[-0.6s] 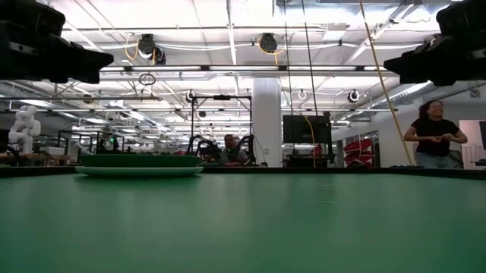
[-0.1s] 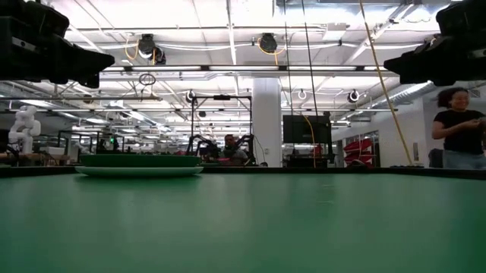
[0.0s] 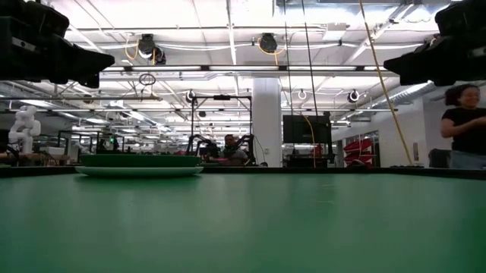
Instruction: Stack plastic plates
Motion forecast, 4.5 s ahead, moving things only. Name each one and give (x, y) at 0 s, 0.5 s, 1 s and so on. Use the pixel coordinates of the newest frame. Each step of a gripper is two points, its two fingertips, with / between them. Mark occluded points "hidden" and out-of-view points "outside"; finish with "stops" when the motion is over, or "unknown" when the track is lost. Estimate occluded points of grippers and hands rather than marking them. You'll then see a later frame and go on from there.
robot's right gripper: (389, 72)/(389, 72) (389, 72)/(389, 72) (391, 57)/(391, 57) (396, 64)/(396, 64) (393, 56)/(393, 56) stops

